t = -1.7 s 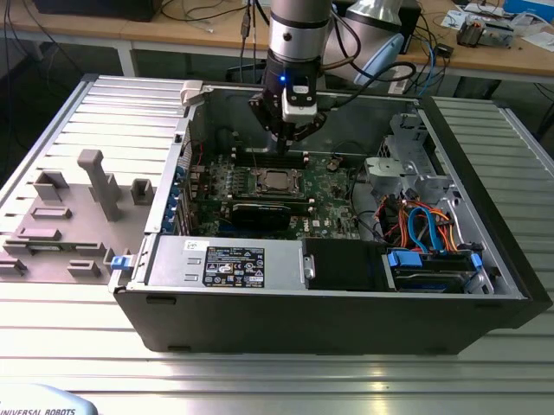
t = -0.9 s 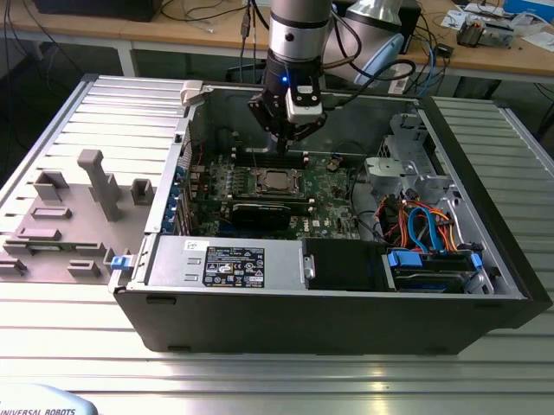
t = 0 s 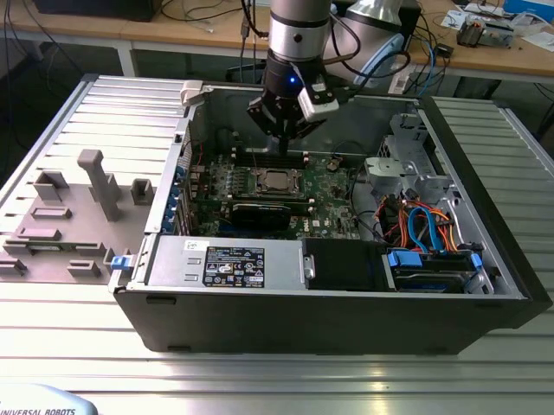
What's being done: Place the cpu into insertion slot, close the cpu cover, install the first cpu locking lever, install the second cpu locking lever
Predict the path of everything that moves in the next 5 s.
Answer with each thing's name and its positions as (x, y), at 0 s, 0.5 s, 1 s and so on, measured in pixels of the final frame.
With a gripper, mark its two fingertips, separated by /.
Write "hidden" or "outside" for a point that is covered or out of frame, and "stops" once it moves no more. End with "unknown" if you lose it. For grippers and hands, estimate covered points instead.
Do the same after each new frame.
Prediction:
gripper: (282, 154)/(282, 154) (282, 154)/(282, 154) (282, 154)/(282, 154) (282, 154)/(282, 154) (282, 154)/(282, 154) (282, 154)/(281, 154) (279, 153)/(278, 153) (277, 153)/(276, 153) (266, 153)/(266, 153) (258, 153)/(258, 153) (258, 153)/(258, 153)

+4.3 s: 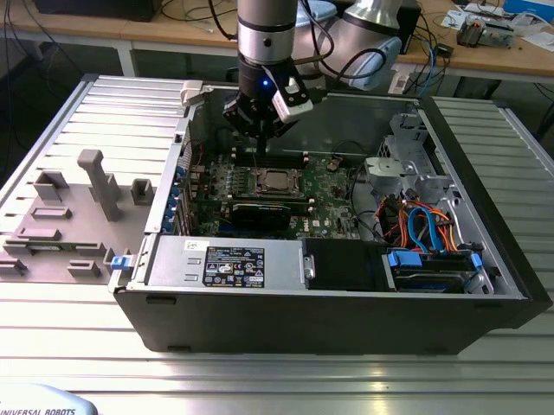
metal cpu locking lever: (254, 158) (254, 158) (254, 158) (254, 158) (254, 158) (254, 158) (254, 158) (254, 158) (261, 159) (271, 161) (274, 162)
gripper: (260, 153)/(260, 153) (258, 153)/(258, 153) (257, 153)/(256, 153) (248, 153)/(248, 153) (243, 148)/(243, 148) (243, 145)/(243, 145) (245, 144)/(244, 144) (246, 144)/(246, 144) (250, 144)/(250, 144) (259, 145)/(259, 145) (260, 144)/(260, 144)

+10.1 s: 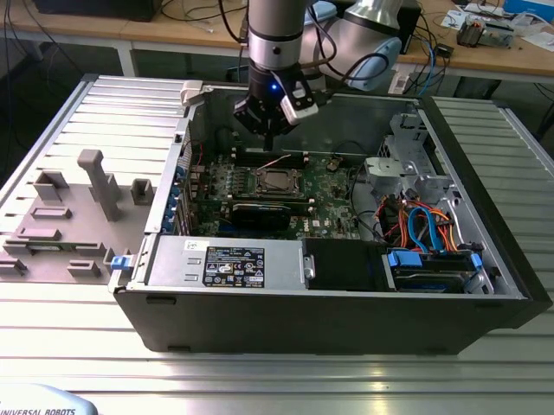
gripper: (268, 149)/(268, 149) (269, 150)/(269, 150) (270, 151)/(269, 151) (270, 151)/(270, 151) (271, 152)/(270, 152) (273, 152)/(272, 152) (275, 154)/(274, 154) (275, 156)/(275, 156) stops

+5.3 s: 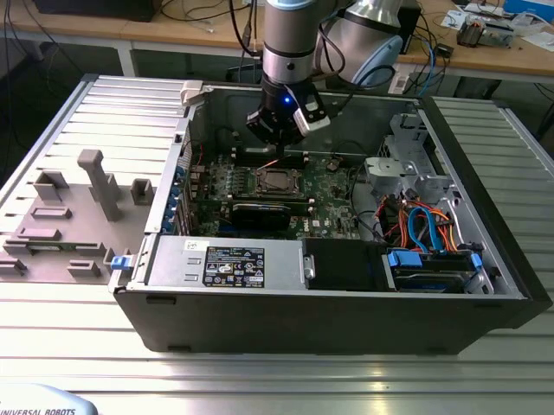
gripper: (279, 157)/(278, 157) (281, 158)/(281, 158) (282, 159)/(282, 159) (284, 162)/(284, 162) (284, 164)/(284, 164) stops

